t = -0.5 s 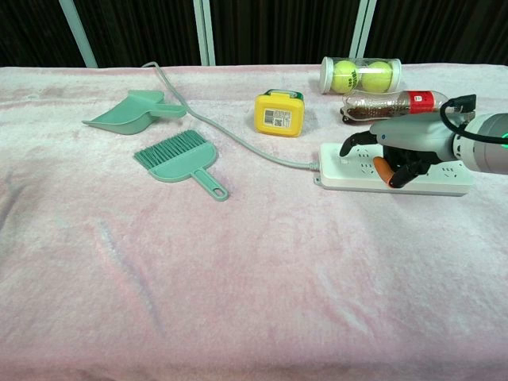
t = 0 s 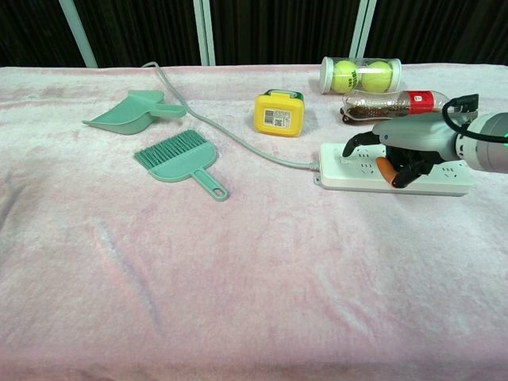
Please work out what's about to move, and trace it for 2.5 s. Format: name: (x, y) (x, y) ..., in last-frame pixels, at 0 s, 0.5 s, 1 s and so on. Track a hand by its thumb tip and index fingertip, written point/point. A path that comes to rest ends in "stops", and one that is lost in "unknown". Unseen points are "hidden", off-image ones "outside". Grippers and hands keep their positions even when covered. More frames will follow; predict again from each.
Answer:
five-fingered robot hand: (379, 159)/(344, 156) (376, 159)/(342, 156) (377, 163)/(343, 160) (377, 164)/(343, 162) (379, 161)/(347, 161) (379, 148)/(357, 159)

